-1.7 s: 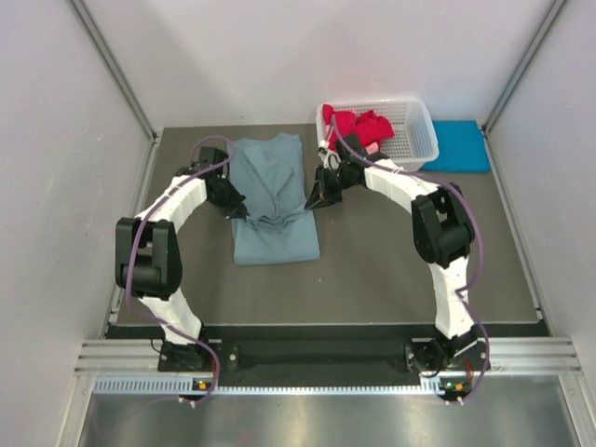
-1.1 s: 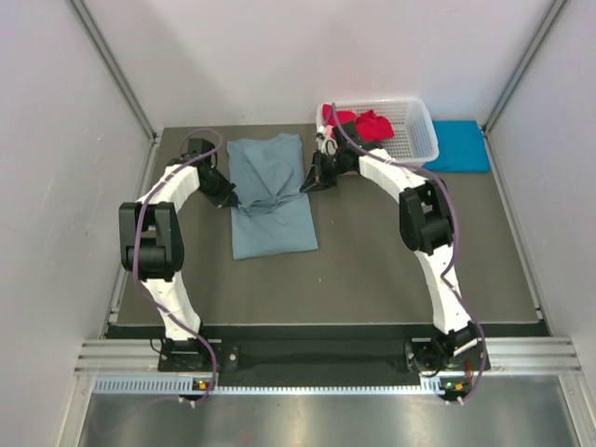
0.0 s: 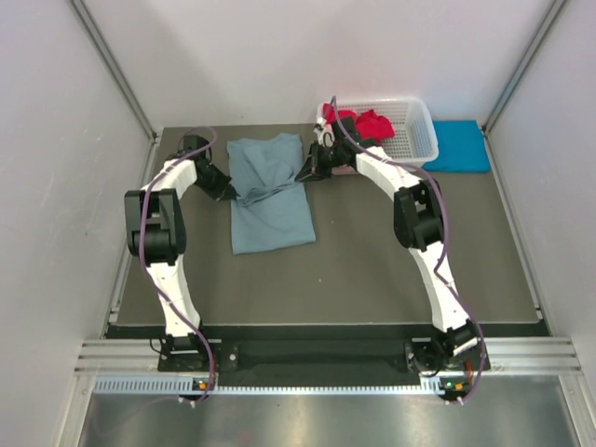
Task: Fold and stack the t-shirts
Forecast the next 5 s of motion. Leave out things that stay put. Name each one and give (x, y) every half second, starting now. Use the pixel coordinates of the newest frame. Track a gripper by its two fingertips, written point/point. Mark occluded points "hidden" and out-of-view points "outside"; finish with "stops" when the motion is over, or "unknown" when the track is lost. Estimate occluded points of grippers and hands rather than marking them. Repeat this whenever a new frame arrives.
grey-blue t-shirt: (270, 195) (270, 194) (270, 194) (270, 194) (270, 194) (270, 194) (271, 197) (275, 210) (285, 227) (295, 244) (296, 246)
robot's left gripper: (238, 196)/(238, 196) (236, 192)/(239, 187) (217, 176)/(228, 165) (224, 248)/(239, 236) (231, 257)/(245, 245) (232, 257)/(242, 247) (238, 252)/(238, 252) (248, 276)/(248, 276) (243, 307)/(252, 298) (254, 264)/(259, 259) (270, 267)/(275, 264)
robot's right gripper: (296, 181)/(296, 181) (296, 178)/(297, 178) (294, 165)/(304, 169) (297, 212)/(312, 210) (310, 244)/(324, 246) (306, 238)/(318, 241) (310, 239)/(310, 239) (330, 262)/(330, 262) (355, 285)/(363, 284) (324, 241)/(333, 237) (315, 232)/(323, 230)

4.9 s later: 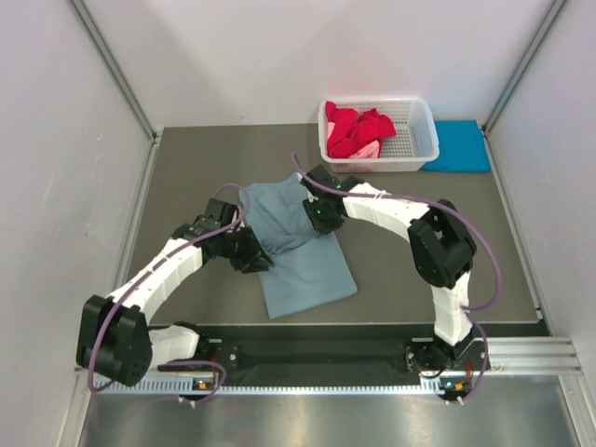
robot's left gripper: (269, 268)/(273, 264) (283, 254)/(287, 251) (269, 241)/(272, 239) (257, 234)/(262, 232) (276, 242)/(278, 240) (271, 245)/(272, 243) (277, 238)/(280, 235) (296, 247)/(298, 245) (260, 248)/(278, 239) (248, 302)/(270, 292) (263, 321)/(272, 316)
robot's right gripper: (317, 236)/(325, 233) (315, 231)/(323, 228) (314, 229)/(322, 227) (317, 224)/(325, 220) (307, 224)/(307, 224) (319, 232)/(319, 232) (322, 221)/(323, 221) (339, 277)/(340, 277) (362, 279)/(366, 279) (357, 289)/(368, 291) (355, 288)/(366, 290)

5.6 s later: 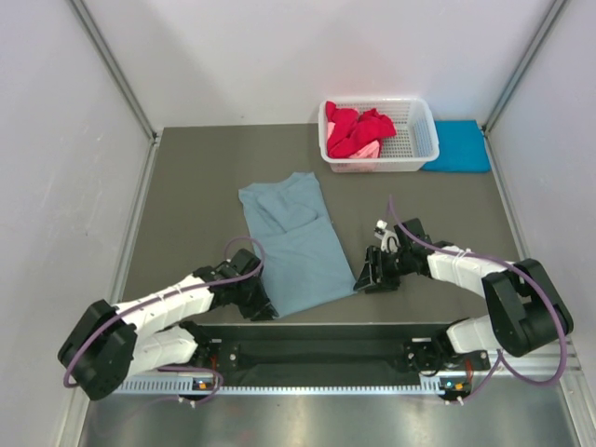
grey-blue t-shirt: (297, 246) (297, 246) (297, 246) (297, 246) (297, 244) (294, 232) (292, 222) (291, 214) (289, 208) stops
robot's left gripper: (273, 317)/(277, 314) (274, 313)/(274, 313) (274, 313)/(274, 313) (275, 312)/(275, 312) (274, 313)/(274, 313) (271, 299)/(271, 299) (259, 212)/(259, 212) (254, 199)/(254, 199) (254, 191)/(254, 191) (257, 186)/(264, 180) (235, 180)/(257, 167)
robot's right gripper: (355, 288)/(366, 290) (353, 290)/(363, 293) (349, 291)/(356, 295) (350, 289)/(354, 292) (356, 292)/(356, 292) (347, 282)/(348, 282) (323, 204)/(323, 204) (313, 189)/(313, 189) (312, 182)/(312, 183) (314, 180)/(316, 181) (312, 174)/(331, 176)

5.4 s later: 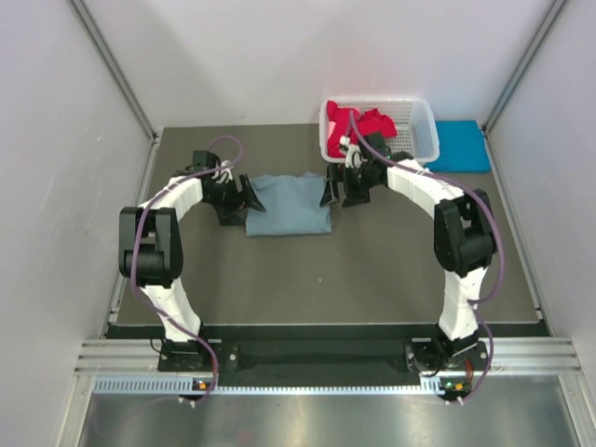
grey-blue t-shirt: (289, 205) (289, 207) (290, 232) (294, 252) stops
robot's left gripper: (245, 222)/(264, 210) (257, 228)/(264, 223) (258, 258)/(259, 257) (239, 287)/(257, 273) (252, 208)/(263, 202) (275, 194)/(279, 189) (289, 211)/(290, 210) (286, 222)/(286, 222) stops
robot's right gripper: (321, 206)/(342, 206) (317, 216)/(326, 217) (325, 252)/(326, 252) (334, 268)/(346, 267) (316, 225)/(332, 219) (291, 218)/(301, 209) (286, 224)/(292, 216) (284, 228)/(290, 220) (281, 230)/(285, 223) (284, 238)/(288, 232) (282, 232)/(283, 231)

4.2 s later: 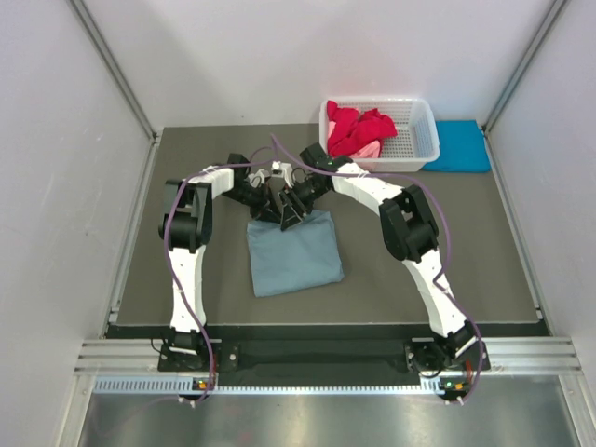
robot's left gripper: (286, 222)/(286, 222) (286, 222)/(286, 222) (286, 222)/(286, 222) (286, 222)/(286, 222) (287, 221)/(287, 221) (286, 221)/(287, 219) (275, 201)/(279, 197) (267, 192)/(270, 188) (279, 217)/(280, 216) (276, 216)/(276, 216) (266, 218)/(267, 218)
robot's right gripper: (281, 231)/(285, 225) (284, 236)/(287, 232) (282, 231)/(283, 230) (282, 219)/(282, 218) (281, 214)/(282, 213) (282, 217)/(283, 216) (284, 215)/(284, 215) (279, 218)/(280, 218) (278, 211)/(281, 210) (296, 193)/(303, 193) (304, 227)/(304, 227)

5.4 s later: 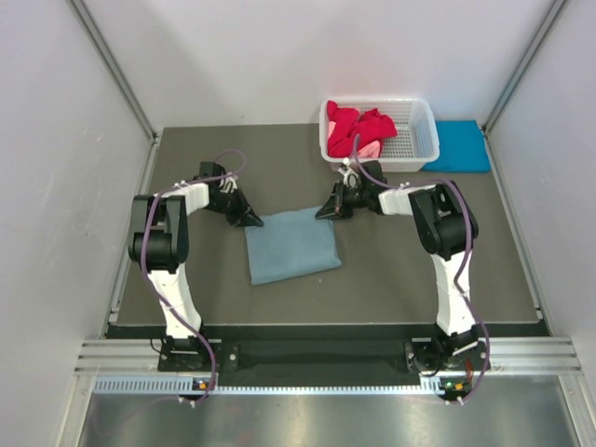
robot's left gripper: (262, 223)/(262, 223) (265, 215)/(267, 213) (269, 261)/(270, 260) (278, 253)/(279, 251) (261, 268)/(261, 267) (268, 267)/(268, 266) (256, 265)/(258, 262) (259, 233)/(261, 230) (253, 220)/(255, 217) (263, 241)/(265, 238) (246, 230)/(248, 225)
robot's right gripper: (316, 216)/(316, 216) (303, 217)/(304, 217) (320, 264)/(320, 264) (290, 269)/(290, 269) (319, 271)/(320, 271) (318, 274)/(319, 274) (333, 273)/(334, 273) (313, 250)/(313, 250) (327, 235)/(328, 235) (312, 213)/(312, 213) (329, 214)/(330, 214)

